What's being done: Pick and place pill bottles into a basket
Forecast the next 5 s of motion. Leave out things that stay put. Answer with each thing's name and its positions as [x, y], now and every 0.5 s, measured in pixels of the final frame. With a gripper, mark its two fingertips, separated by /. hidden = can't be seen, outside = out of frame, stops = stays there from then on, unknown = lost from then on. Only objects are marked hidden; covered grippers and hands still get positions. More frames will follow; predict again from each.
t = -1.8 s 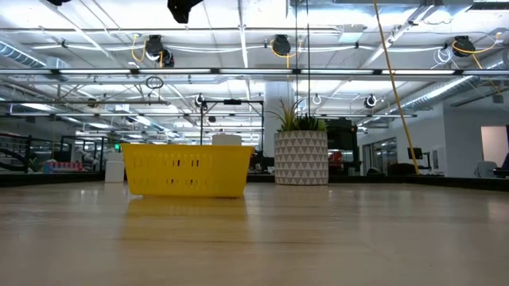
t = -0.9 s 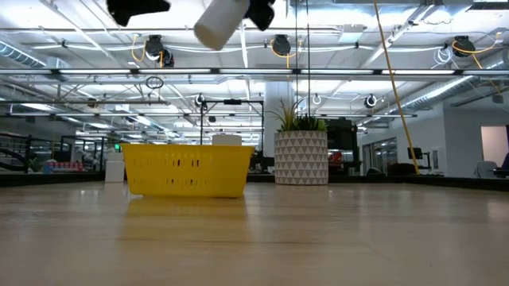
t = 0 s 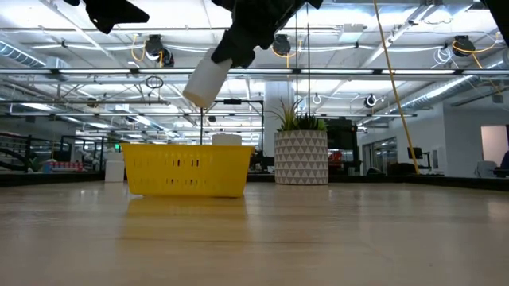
white pill bottle: [208, 78] [203, 102] [194, 102] [192, 67] [191, 65] [190, 62] [188, 61] [184, 54] [179, 45] [177, 45] [180, 35]
robot's left gripper: [150, 19]/outside [150, 20]/outside [152, 32]/[143, 11] [170, 68]/[159, 49] [176, 70]/[162, 50] [177, 66]/[162, 44] [184, 70]/[172, 49] [182, 71]/[169, 47] [178, 71]/[164, 47] [179, 70]/[165, 45] [175, 76]/[161, 52]
robot's right gripper: [213, 63]/[210, 72] [208, 85]/[204, 93] [200, 88]/[196, 96] [199, 46]/[194, 59] [199, 42]/[194, 56] [197, 41]/[192, 55] [196, 40]/[191, 54] [191, 36]/[186, 49] [188, 24]/[183, 38] stops

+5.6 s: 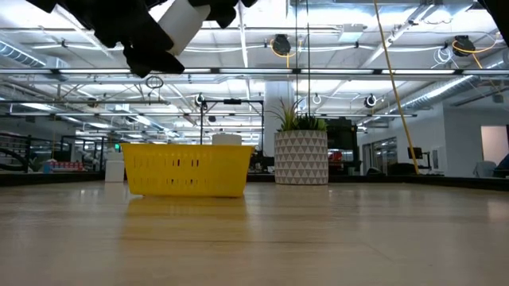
white pill bottle: [184, 21] [183, 20] [186, 17] [196, 10] [206, 2] [212, 0] stops
robot's left gripper: [183, 70]/[172, 47] [191, 59]/[180, 35] [192, 53]/[184, 34] [204, 43]/[200, 27] [222, 20]/[222, 6] [226, 17]/[227, 5] [228, 9]/outside [228, 4]/outside [228, 4]/outside [228, 9]/outside [228, 9]/outside
robot's right gripper: [190, 3]/[185, 16] [189, 2]/[184, 16] [188, 0]/[183, 16] outside outside outside outside/[248, 1] outside outside stops

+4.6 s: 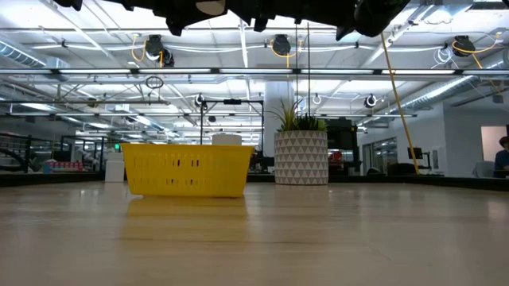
white pill bottle: [212, 0] [212, 0] [212, 0] [212, 0] [212, 12] [204, 23] [203, 22] [201, 28] [199, 34] [191, 51] [187, 79]
robot's left gripper: [228, 9]/outside [228, 9]/outside [228, 8]/outside [219, 21]/outside [194, 14]/outside [199, 19]/outside [209, 24]/[199, 5] [216, 28]/[209, 13] [214, 29]/[210, 19] [203, 42]/[198, 34] [201, 73]/[197, 65]
robot's right gripper: outside outside outside outside [202, 11]/[203, 22] [193, 20]/[194, 32] [193, 17]/[193, 30] [193, 23]/[194, 35] [194, 28]/[194, 41] [215, 41]/[209, 71] [247, 39]/[234, 70]

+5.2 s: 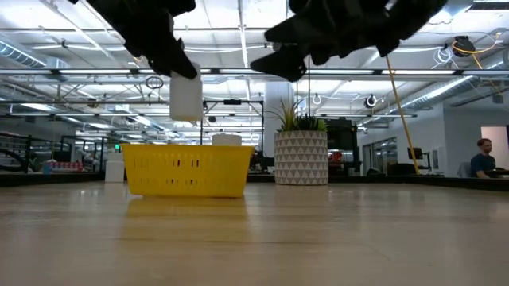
white pill bottle: [186, 92] [184, 125] [193, 149] [198, 163] stops
robot's left gripper: [199, 84]/[195, 76] [197, 114]/[193, 109] [209, 152]/[207, 150] [215, 147]/[210, 141] [181, 105]/[178, 101] [127, 113]/[140, 113] [103, 119]/[119, 123] [113, 132]/[132, 135] [111, 141]/[132, 144] [106, 153]/[128, 157] [106, 158]/[128, 163]
robot's right gripper: [260, 37]/[248, 67] [280, 24]/[266, 55] [279, 25]/[265, 55] [279, 28]/[266, 57] [280, 31]/[267, 61] [282, 38]/[268, 65] [286, 33]/[268, 62] [287, 27]/[268, 59] [289, 23]/[269, 56] stops

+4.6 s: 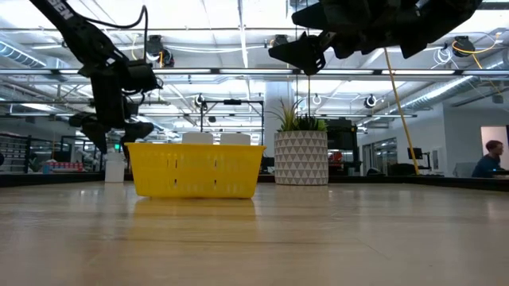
white pill bottle: [115, 168] [115, 168] [116, 168] [129, 157] [146, 144] [160, 100] [181, 82] [188, 102] [195, 116] [199, 133] [199, 146]
robot's left gripper: [106, 154]/[128, 158] [106, 161]/[128, 165] [110, 162]/[132, 166] [114, 163]/[129, 165] [142, 145]/[153, 144] [164, 97]/[168, 88] [184, 70]/[186, 60] [196, 93]/[198, 87] [203, 107]/[206, 102] [203, 123]/[205, 120] [200, 136]/[202, 134]
robot's right gripper: [291, 20]/[269, 54] [291, 21]/[270, 55] [291, 22]/[270, 55] [291, 22]/[270, 55] [288, 26]/[269, 56] [286, 28]/[268, 57] [285, 32]/[268, 60] stops

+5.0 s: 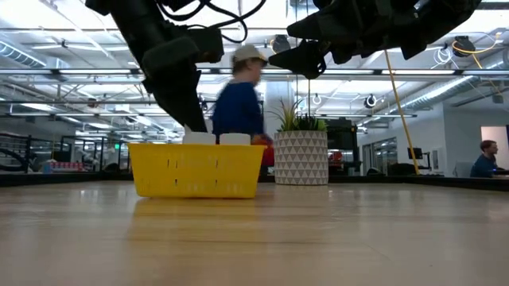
robot's left gripper: [200, 136]/[202, 134] [201, 140]/[202, 138] [204, 140]/[206, 138] [207, 139]/[208, 136] [207, 139]/[209, 136] [207, 140]/[208, 135] [205, 123]/[206, 116] [110, 91]/[98, 75] outside outside outside
robot's right gripper: [286, 33]/[269, 62] [286, 33]/[269, 62] [286, 33]/[269, 62] [285, 29]/[268, 59] [285, 28]/[268, 58] [285, 28]/[268, 58] [286, 31]/[269, 61] [286, 35]/[270, 63] [287, 35]/[270, 66] [294, 30]/[274, 69] [287, 31]/[273, 72]

